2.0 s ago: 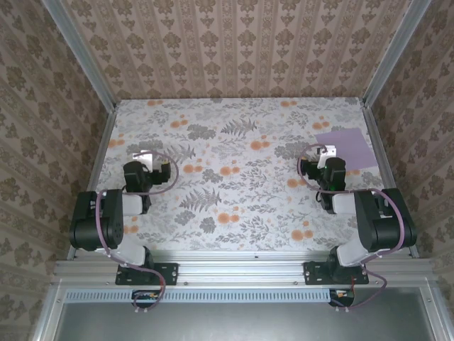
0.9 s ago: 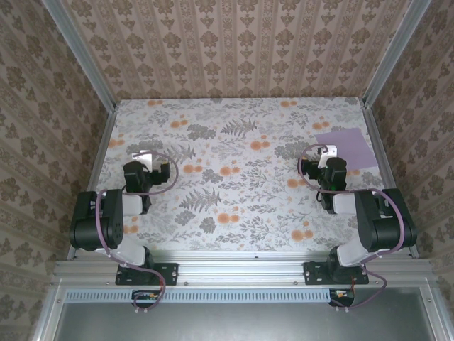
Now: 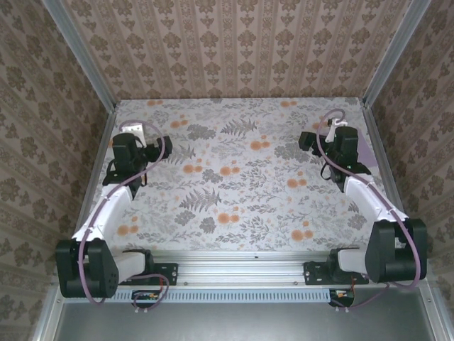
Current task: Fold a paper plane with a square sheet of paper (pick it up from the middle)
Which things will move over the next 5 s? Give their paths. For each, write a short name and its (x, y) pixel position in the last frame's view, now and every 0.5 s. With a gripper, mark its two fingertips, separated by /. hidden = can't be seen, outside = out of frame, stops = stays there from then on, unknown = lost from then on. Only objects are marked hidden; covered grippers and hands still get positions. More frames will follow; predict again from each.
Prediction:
purple square paper sheet: (345, 150) (345, 150) (345, 150) (345, 150) (343, 149) (330, 147) (324, 146) (324, 146) (324, 146) (323, 148) (313, 158)
robot's left gripper: (141, 143)/(165, 139) (184, 157)/(202, 151) (193, 158)/(211, 152) (194, 161)/(212, 156) (196, 161)/(214, 157) (196, 163)/(214, 159) stops
robot's right gripper: (305, 135)/(328, 139) (315, 137)/(336, 150) (318, 140)/(338, 153) (323, 147)/(341, 159) (318, 148)/(337, 157) (298, 151)/(318, 155) (286, 158)/(307, 161) (306, 142)/(323, 154) (304, 146)/(320, 157) (292, 150)/(309, 160) (289, 161)/(305, 174)

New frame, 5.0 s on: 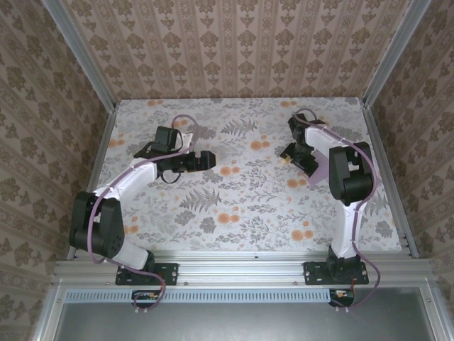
purple square paper sheet: (313, 158) (313, 158) (313, 158) (292, 163) (259, 175) (249, 186) (249, 186) (248, 185) (246, 185) (246, 184) (229, 174)
robot's left gripper: (196, 165)/(214, 162) (195, 164)/(213, 162) (195, 165)/(213, 162) (195, 165)/(213, 162) (187, 170)/(206, 166) (181, 181)/(201, 177) stops
robot's right gripper: (288, 162)/(305, 174) (297, 147)/(309, 162) (294, 153)/(308, 167) (273, 163)/(290, 173) (243, 188)/(264, 187) (236, 196)/(258, 194) (236, 185)/(259, 185) (238, 188)/(259, 187) (238, 187)/(256, 186) (240, 185)/(250, 184) (229, 178)/(234, 178)

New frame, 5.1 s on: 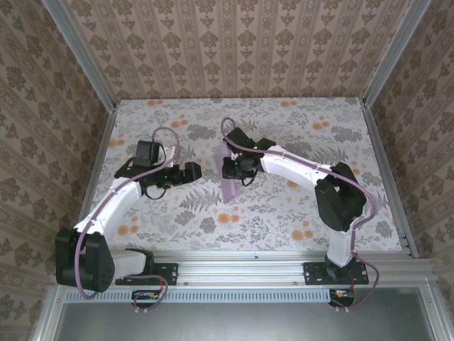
purple square paper sheet: (226, 173) (225, 184) (231, 189) (235, 190) (235, 190) (235, 189) (236, 187) stops
robot's left gripper: (183, 179)/(201, 174) (190, 175)/(207, 171) (205, 180)/(221, 177) (214, 187)/(224, 185) (223, 194)/(228, 193) (226, 197)/(229, 196) (228, 194)/(231, 194) (228, 194)/(231, 194) (229, 193)/(233, 192) stops
robot's right gripper: (226, 176)/(230, 176) (226, 186)/(229, 187) (234, 190)/(238, 192) (237, 192)/(242, 195) (237, 191)/(242, 195) (237, 190)/(242, 194) (243, 190)/(252, 194) (242, 179)/(252, 182) (242, 182)/(252, 184) stops

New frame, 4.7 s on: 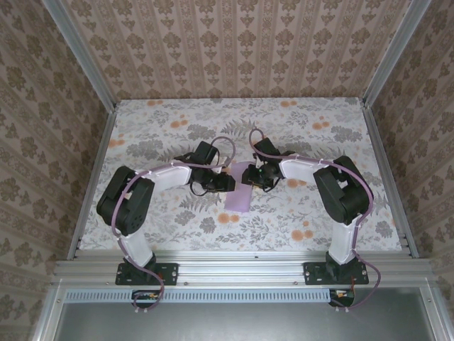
robot's left gripper: (228, 190)/(234, 189) (226, 189)/(232, 188) (220, 182)/(226, 181) (221, 181)/(227, 180) (229, 186)/(234, 185) (231, 189)/(235, 188) stops

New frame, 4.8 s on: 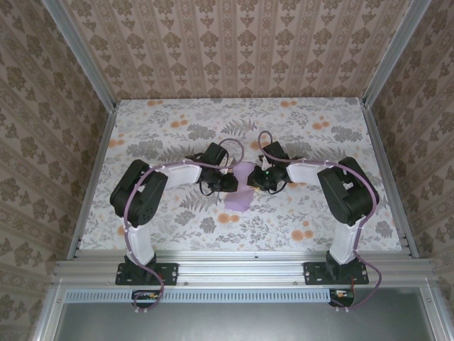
robot's right gripper: (248, 184)/(252, 186) (247, 180)/(250, 182) (251, 178)/(253, 179) (247, 171)/(250, 172) (249, 172)/(252, 173) (254, 169)/(257, 170) (260, 164)/(263, 166) (247, 177)/(250, 178) (246, 189)/(249, 191) (248, 194)/(251, 194) (244, 196)/(247, 197)

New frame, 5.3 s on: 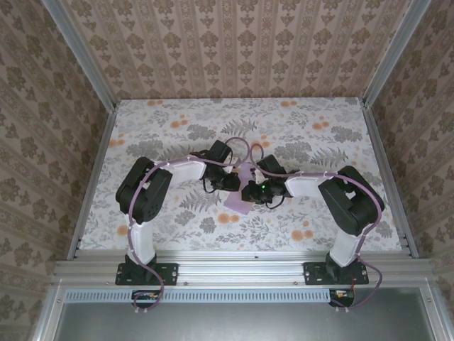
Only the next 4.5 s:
robot's right gripper: (241, 199)/(245, 200) (248, 210)/(251, 211) (240, 201)/(243, 202) (239, 212)/(242, 213) (245, 218)/(248, 219) (245, 191)/(248, 192) (250, 181)/(254, 183) (254, 175)/(258, 177) (254, 177)/(260, 180) (249, 180)/(255, 182)

